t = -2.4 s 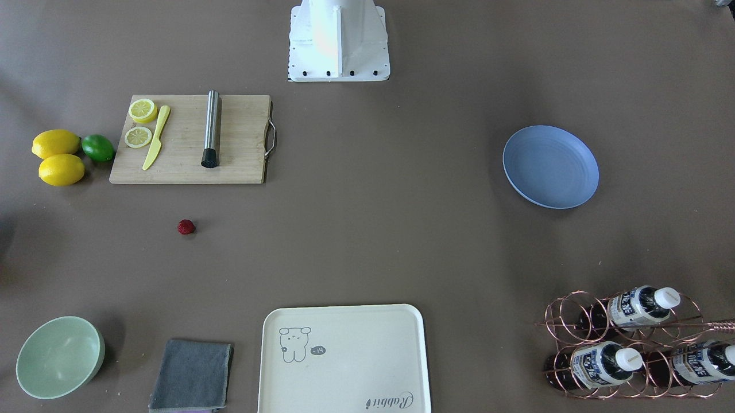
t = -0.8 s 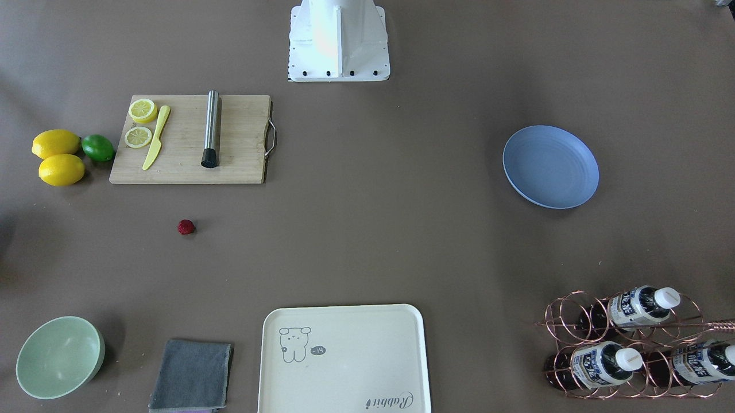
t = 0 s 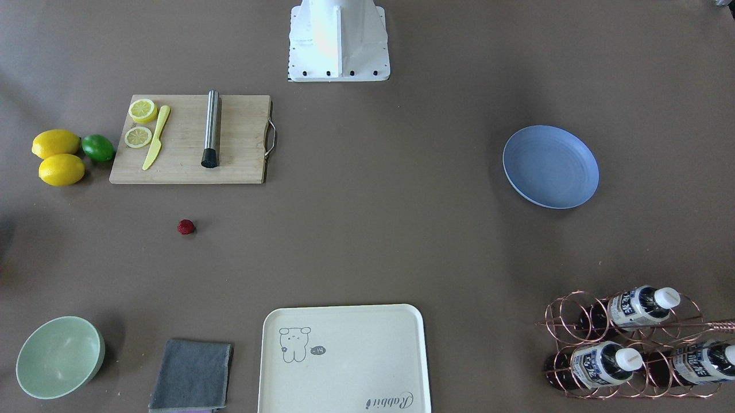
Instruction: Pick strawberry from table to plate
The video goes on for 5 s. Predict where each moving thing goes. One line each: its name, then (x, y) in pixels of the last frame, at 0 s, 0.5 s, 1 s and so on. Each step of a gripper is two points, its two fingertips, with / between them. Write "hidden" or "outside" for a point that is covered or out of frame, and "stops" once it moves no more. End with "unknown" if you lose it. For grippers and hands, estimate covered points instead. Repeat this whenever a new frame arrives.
blue plate: (551, 166) (551, 166) (551, 166) (551, 166) (551, 166) (549, 166) (541, 168) (517, 181) (453, 209) (403, 210) (355, 208)
robot's left gripper: outside outside (727, 180)/(683, 169) (661, 184)/(626, 173) (610, 183)/(580, 173) (601, 184)/(576, 175) (585, 182)/(582, 181) (561, 192)/(559, 191) (499, 217)/(497, 217) (434, 217)/(432, 216) (401, 211)/(399, 211)

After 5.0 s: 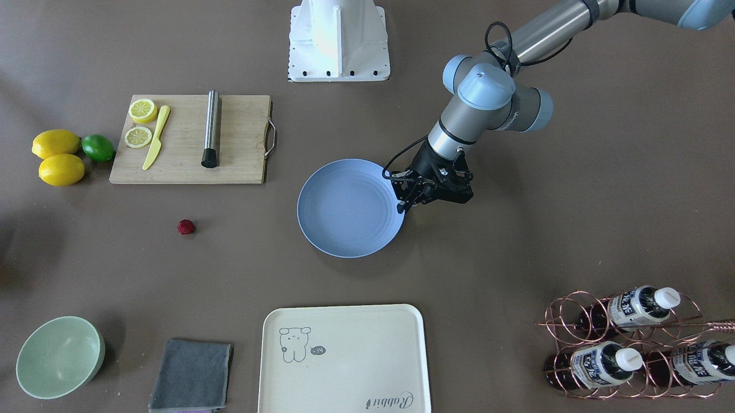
red strawberry: (186, 227) (186, 227) (186, 227) (186, 227) (186, 227) (186, 227) (186, 227) (186, 227) (192, 225) (197, 223) (203, 220)
robot's left gripper: (400, 211)/(399, 210) (407, 213)/(393, 211) (467, 202)/(430, 194) (583, 194)/(542, 185) outside/(694, 175) outside outside outside stops
robot's right gripper: outside outside (25, 171)/outside (115, 190)/(70, 192) (174, 193)/(131, 195) (190, 193)/(146, 196) (194, 203)/(151, 206) (210, 222)/(170, 224) (209, 226)/(173, 228) (203, 228)/(181, 228) (213, 223)/(199, 224)

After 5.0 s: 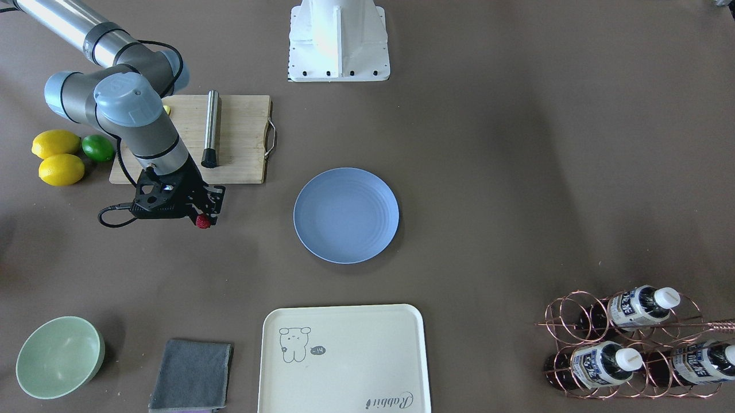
red strawberry: (203, 220) (253, 212) (290, 208) (317, 207) (343, 206) (347, 211) stops
robot's right gripper: (215, 223)/(201, 223) (263, 214)/(249, 214) (319, 216)/(306, 214) (349, 212)/(336, 210) (352, 211)/(339, 208) (356, 216)/(342, 213) (365, 222)/(327, 214) (312, 238)/(268, 230) (161, 229)/(111, 228) (0, 196)/outside outside

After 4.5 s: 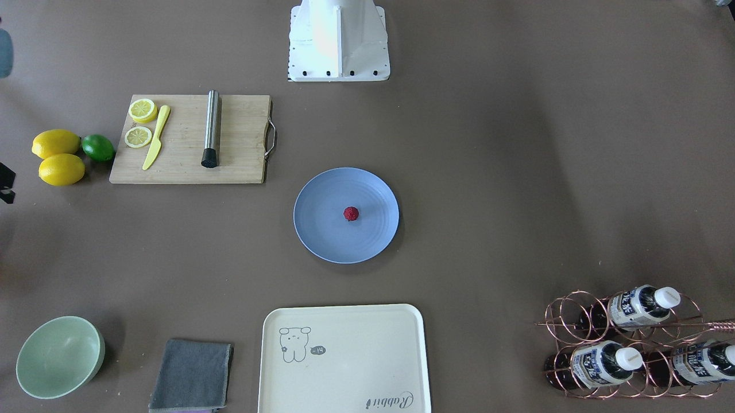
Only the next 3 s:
robot's right gripper: (8, 198)/outside outside outside outside outside stops

